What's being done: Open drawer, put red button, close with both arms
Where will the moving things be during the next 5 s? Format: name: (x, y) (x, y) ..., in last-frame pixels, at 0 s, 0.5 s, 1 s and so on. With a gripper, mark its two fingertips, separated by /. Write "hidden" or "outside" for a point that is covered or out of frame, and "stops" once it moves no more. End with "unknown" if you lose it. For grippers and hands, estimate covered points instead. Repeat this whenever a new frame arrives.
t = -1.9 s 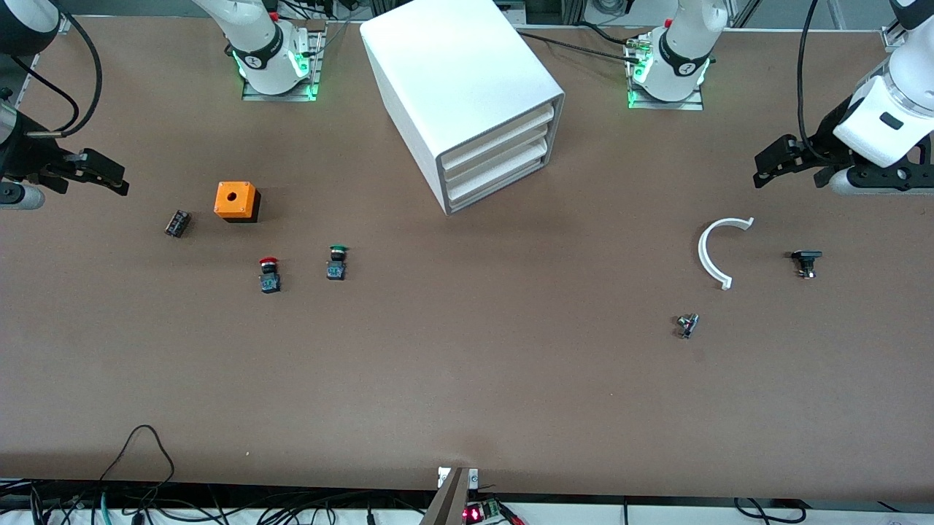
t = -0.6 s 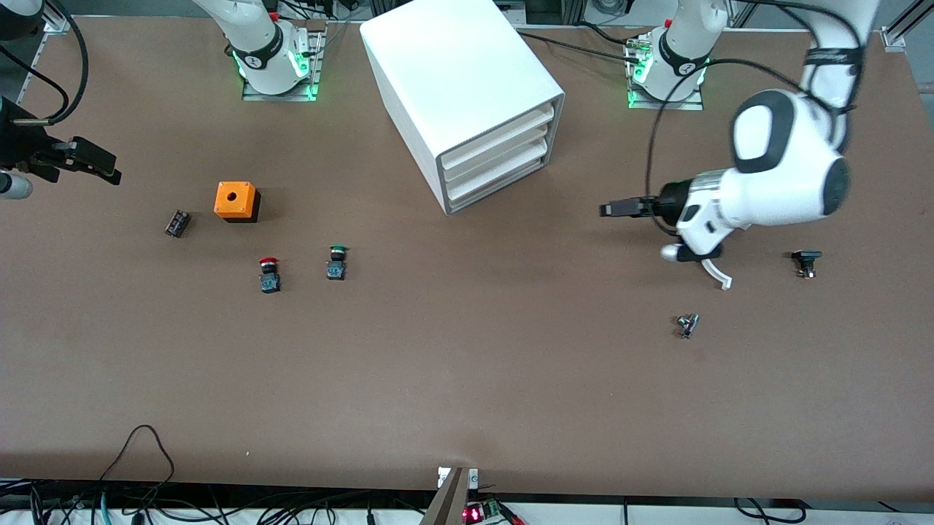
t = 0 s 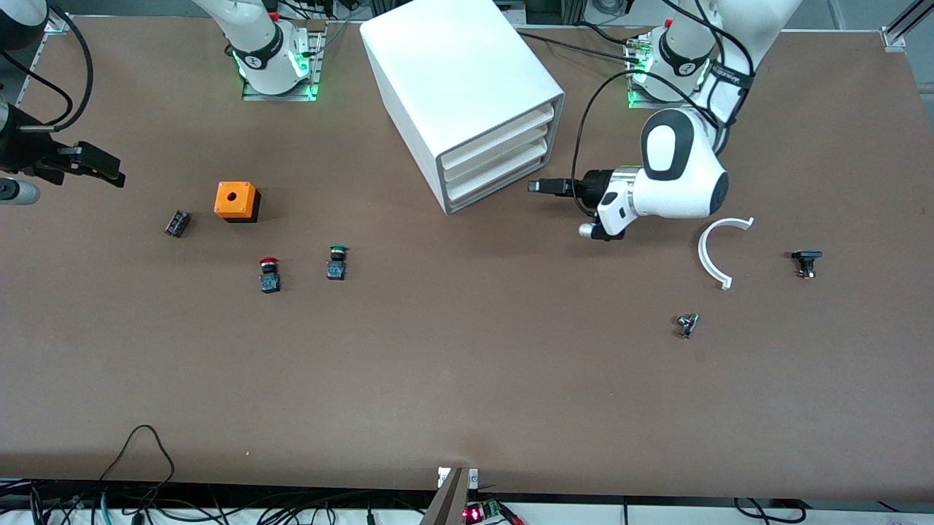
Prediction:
red push button: (270, 274) (270, 274) (270, 274) (270, 274) (270, 274) (270, 274) (270, 274) (272, 274) (280, 270) hidden (425, 232)
white drawer: (466, 122) (466, 122) (470, 128) (498, 160) (508, 172) stops
robot's left gripper: (528, 186)/(552, 189) (494, 151)/(516, 157) (495, 152)/(504, 155) (533, 200)/(538, 202) (575, 226)/(594, 234) (674, 202)/(714, 223) (748, 166)/(806, 177) (773, 178)/(834, 185) (779, 192)/(839, 198) stops
robot's right gripper: (65, 180)/(120, 182) (96, 196)/(149, 196) (159, 249)/(206, 246) (215, 280)/(257, 275) (248, 279)/(287, 271) (252, 285)/(289, 275) (255, 286)/(289, 276) (266, 285)/(281, 280) (271, 287)/(288, 280) (322, 275)/(338, 261) (421, 238)/(429, 218)

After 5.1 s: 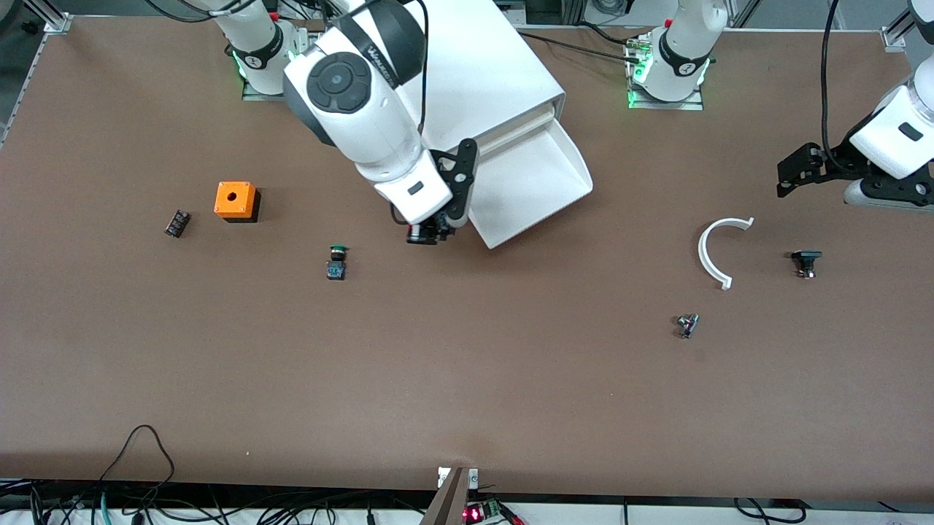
red push button: (425, 232) (479, 203) (502, 192) (508, 194) (511, 190) (514, 186) (515, 184) (515, 184) (514, 182) (508, 174) hidden
white drawer: (508, 172) (508, 172) (508, 172) (508, 172) (508, 172) (508, 172) (508, 172) (508, 172) (506, 170) (489, 150) (468, 125)
robot's left gripper: (780, 192)/(840, 198) (779, 193)/(839, 199) (777, 195)/(836, 201) (773, 195)/(831, 201) (768, 196)/(826, 202) (765, 197)/(822, 204) (731, 233)/(782, 237) (635, 269)/(676, 267) (566, 249)/(602, 240) (520, 205)/(555, 194) (500, 176)/(536, 167)
robot's right gripper: (439, 238)/(443, 218) (494, 210)/(490, 192) (511, 202)/(504, 186) (526, 186)/(518, 172) (529, 194)/(517, 167) (517, 211)/(509, 170) (365, 252)/(405, 211) (245, 250)/(299, 252) (108, 229)/(160, 246) (55, 208)/(112, 216) (62, 205)/(120, 211)

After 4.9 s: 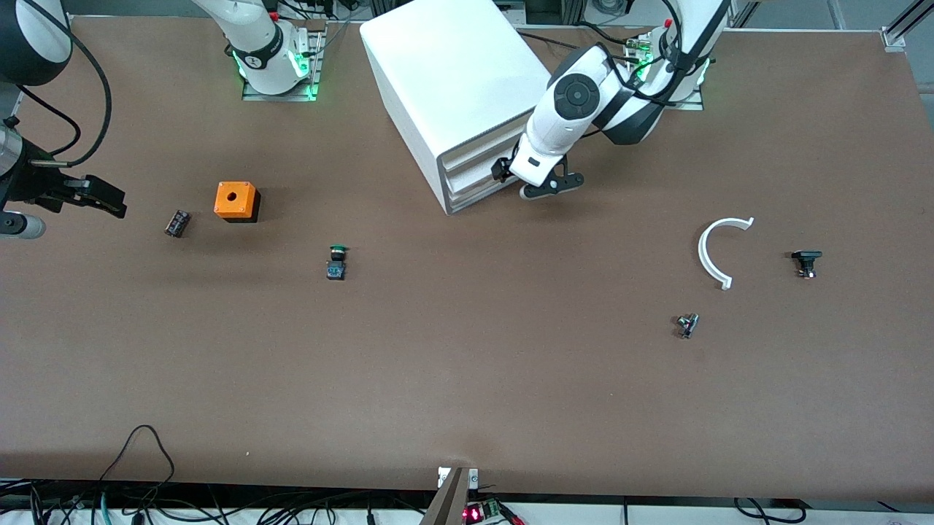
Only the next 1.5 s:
robot's left gripper: (502, 178)/(538, 169) (499, 174)/(535, 167) (516, 198)/(553, 192) (660, 237)/(708, 243)
robot's right gripper: (62, 207)/(121, 212) (62, 191)/(118, 197) (58, 185)/(115, 192) (56, 183)/(113, 189)

